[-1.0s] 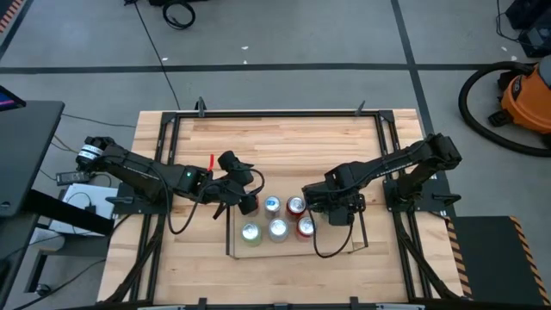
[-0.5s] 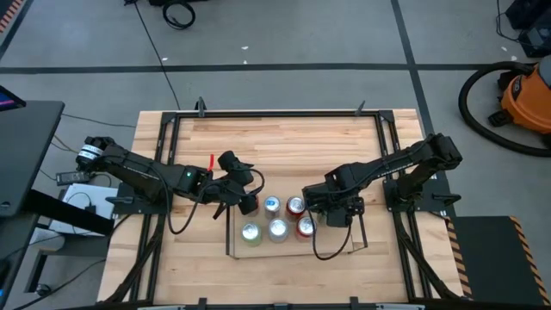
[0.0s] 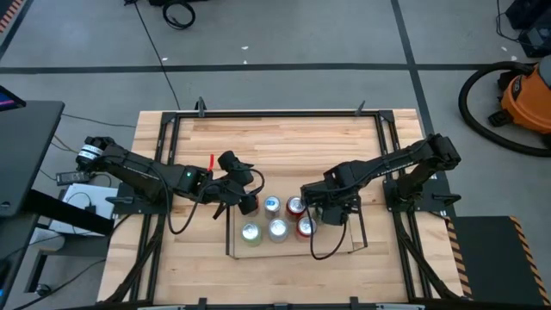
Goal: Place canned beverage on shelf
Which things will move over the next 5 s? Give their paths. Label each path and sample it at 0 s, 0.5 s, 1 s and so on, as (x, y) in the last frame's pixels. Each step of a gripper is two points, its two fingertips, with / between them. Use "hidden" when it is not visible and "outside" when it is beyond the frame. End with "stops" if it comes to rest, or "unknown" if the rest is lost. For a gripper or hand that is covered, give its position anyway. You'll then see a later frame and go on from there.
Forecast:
robot's left gripper: (254, 165)/(264, 185) (254, 165)/(264, 185) (252, 166)/(262, 186) (252, 166)/(262, 186) (252, 166)/(262, 186) (252, 166)/(262, 186) (252, 166)/(262, 186) (254, 166)/(264, 186) (257, 163)/(266, 185) (242, 157)/(248, 174) (232, 152)/(238, 169)
robot's right gripper: (335, 211)/(314, 207) (338, 194)/(317, 188) (328, 196)/(320, 174) (326, 213)/(323, 189) (323, 224)/(321, 201) (326, 221)/(324, 199) (326, 216)/(324, 195) (323, 217)/(321, 194) (321, 201)/(322, 177) (336, 173)/(339, 153) (350, 158)/(355, 140)

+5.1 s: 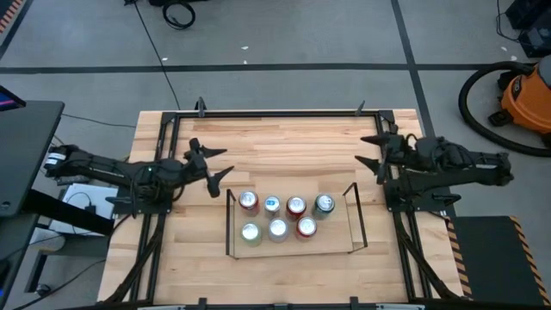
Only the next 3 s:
robot's left gripper: (228, 150)/(235, 167) (215, 149)/(222, 165) (221, 166)/(224, 183) (223, 176)/(224, 192) stops
robot's right gripper: (353, 157)/(359, 139) (366, 148)/(372, 134) (357, 146)/(363, 133) stops

